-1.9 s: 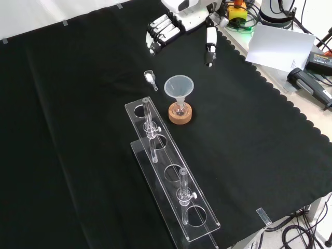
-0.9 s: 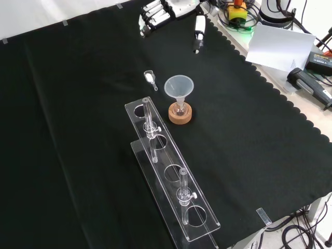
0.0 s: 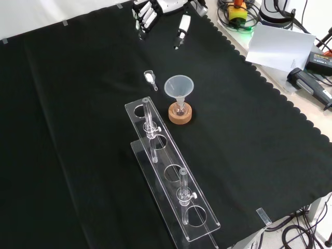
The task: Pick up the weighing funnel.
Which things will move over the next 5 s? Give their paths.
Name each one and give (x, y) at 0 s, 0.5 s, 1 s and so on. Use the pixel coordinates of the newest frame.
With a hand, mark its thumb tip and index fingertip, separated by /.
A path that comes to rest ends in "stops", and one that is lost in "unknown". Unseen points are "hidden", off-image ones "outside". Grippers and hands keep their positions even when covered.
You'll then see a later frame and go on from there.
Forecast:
white five-fingered robot hand: (176, 49)/(142, 40) (170, 53)/(140, 47) (164, 56)/(137, 52) (161, 57)/(135, 53) (162, 57)/(136, 54) (164, 59)/(139, 58) (166, 62)/(142, 62) (165, 67)/(142, 67) (162, 71)/(140, 71) (160, 73)/(138, 73) (159, 75)/(137, 76)

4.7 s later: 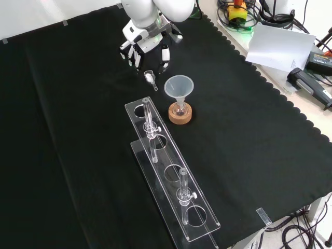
white five-fingered robot hand: (159, 74)/(137, 74) (160, 75)/(137, 76) (160, 76)/(137, 78) (159, 77)/(136, 78) (158, 77)/(134, 79) (157, 77)/(134, 80) (156, 77)/(138, 78) (155, 78)/(139, 79) (155, 78)/(139, 79) (156, 79)/(141, 80) (157, 80)/(142, 79)

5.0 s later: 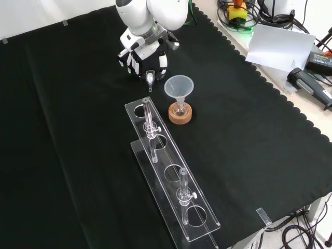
robot's hand: (149, 77) (149, 77) (150, 77) (149, 76) (147, 76) (150, 73) (150, 72) stops

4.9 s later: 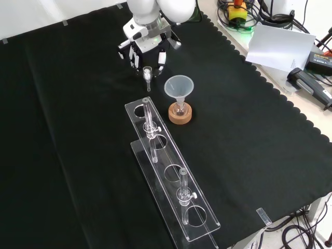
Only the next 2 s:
small glass weighing funnel with white powder: (147, 77) (147, 74) (147, 71) (147, 68) (147, 64)
white five-fingered robot hand: (154, 76)/(141, 75) (153, 74)/(140, 71) (153, 71)/(140, 68) (153, 68)/(140, 65) (154, 64)/(140, 61)

